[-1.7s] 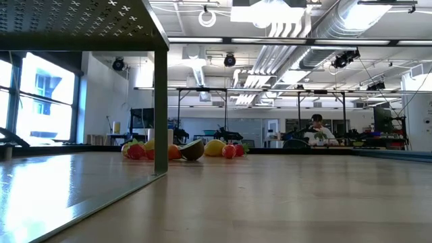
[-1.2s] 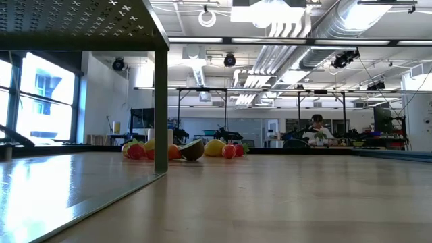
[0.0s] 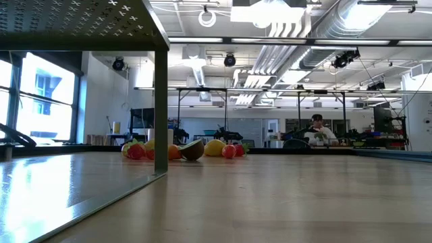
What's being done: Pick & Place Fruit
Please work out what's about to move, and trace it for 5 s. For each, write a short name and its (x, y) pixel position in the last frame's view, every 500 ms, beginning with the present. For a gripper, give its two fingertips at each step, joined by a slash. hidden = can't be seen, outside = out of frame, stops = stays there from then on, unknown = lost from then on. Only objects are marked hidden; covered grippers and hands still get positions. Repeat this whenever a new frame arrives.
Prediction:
robot's right gripper: outside outside outside outside outside/(245, 2) outside/(246, 3) stops

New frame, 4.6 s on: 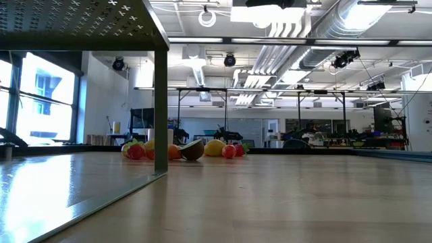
robot's right gripper: outside/(248, 5) outside/(247, 5) outside outside outside outside outside outside outside outside outside

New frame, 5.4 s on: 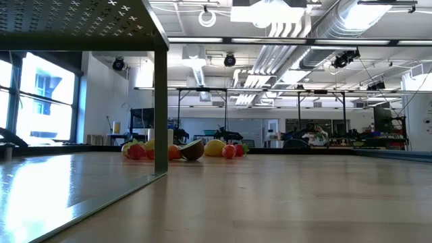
robot's right gripper: outside outside outside outside outside/(224, 1) outside outside/(224, 4) outside/(223, 3) outside/(223, 3) outside/(226, 7) outside/(222, 8)

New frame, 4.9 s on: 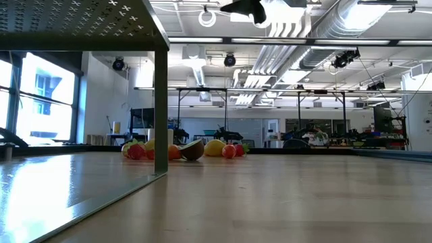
robot's right gripper: outside/(222, 9) (226, 51)/(237, 62) (214, 100)/(227, 104) (216, 111)/(217, 112) (220, 129)/(219, 127) (212, 121)/(213, 121) (235, 131)/(235, 132) (240, 139)/(239, 138) (234, 138)/(234, 138) (239, 151)/(239, 150) (240, 152)/(240, 151)

